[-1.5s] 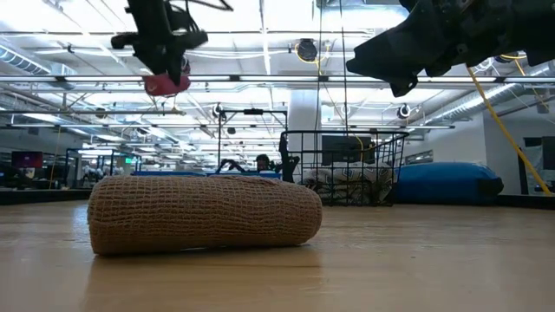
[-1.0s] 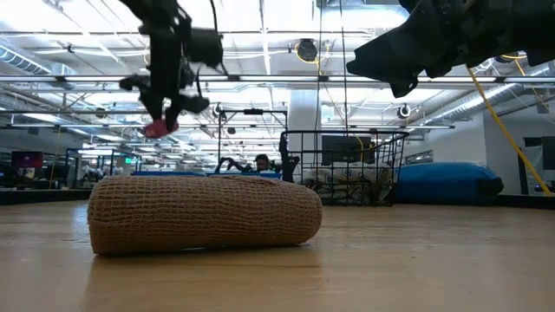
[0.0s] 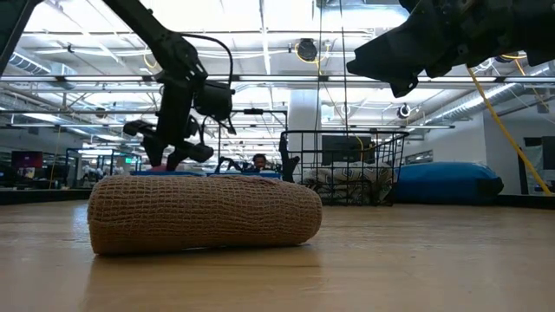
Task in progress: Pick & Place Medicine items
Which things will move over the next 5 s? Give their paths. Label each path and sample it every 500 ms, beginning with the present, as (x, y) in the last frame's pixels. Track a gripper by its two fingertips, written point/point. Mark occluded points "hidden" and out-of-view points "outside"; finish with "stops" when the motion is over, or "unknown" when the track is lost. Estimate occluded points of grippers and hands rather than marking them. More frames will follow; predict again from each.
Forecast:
blue plastic basket: (167, 186) (172, 186) (177, 186) stops
robot's left gripper: (158, 173)/(168, 177) (177, 180)/(187, 182) (172, 182)/(182, 184) (171, 182)/(185, 185) (170, 164)/(194, 167) (171, 164)/(193, 167) (172, 182)/(191, 182) (186, 162)/(203, 161) (210, 76)/(221, 60) outside (221, 100)/(206, 71)

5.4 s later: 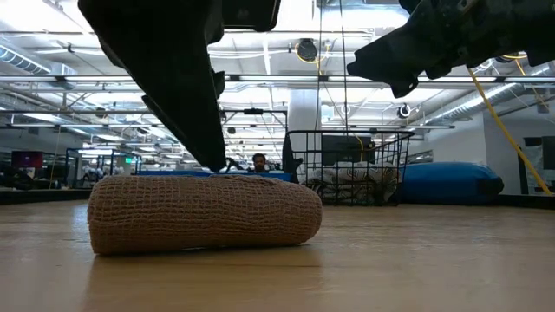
tan bandage roll: (203, 214) (208, 216) (221, 135) (222, 55) (179, 73) (186, 141) (185, 172) hidden hidden hidden hidden
blue plastic basket: (178, 186) (178, 186) (178, 186) (178, 186) (178, 186) (178, 186) (177, 186) (180, 186) (196, 180) (197, 182) (193, 186)
blue plastic basket: (253, 188) (253, 188) (253, 188) (253, 188) (253, 188) (253, 188) (253, 188) (253, 188) (264, 183) stops
folded patterned cloth: (351, 185) (351, 185) (351, 185) (351, 185) (351, 185) (351, 185) (351, 185) (351, 185) (362, 185) stops
robot's left gripper: (224, 171)/(219, 155) (215, 217)/(215, 210) (235, 211)/(239, 204) (225, 49)/(229, 43) (179, 69)/(183, 69) (190, 143)/(195, 141) (193, 173)/(197, 171) (198, 181)/(208, 178) (211, 171)/(232, 154) (208, 164)/(228, 148) (199, 152)/(217, 138)
robot's right gripper: (355, 61)/(350, 71) (355, 62)/(351, 72) (355, 62)/(351, 72) (357, 67)/(352, 76) (354, 78)/(351, 87) (354, 81)/(351, 89) (353, 79)/(350, 88) (354, 80)/(350, 89) stops

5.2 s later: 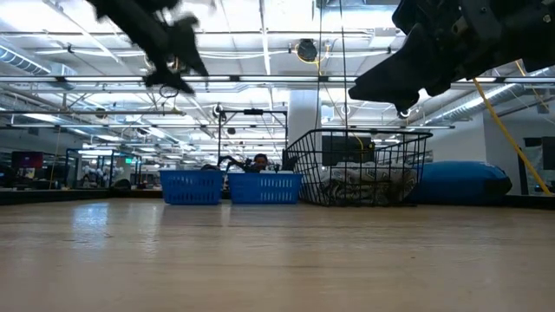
robot's left gripper: (199, 99)/(211, 82) (150, 55)/(150, 31) (156, 86)/(149, 67) (152, 95)/(147, 80) stops
robot's right gripper: (356, 86)/(352, 94) (374, 32)/(368, 43) (397, 14)/(391, 26) (442, 12)/(429, 24) (445, 34)/(434, 45) (447, 97)/(436, 101) stops

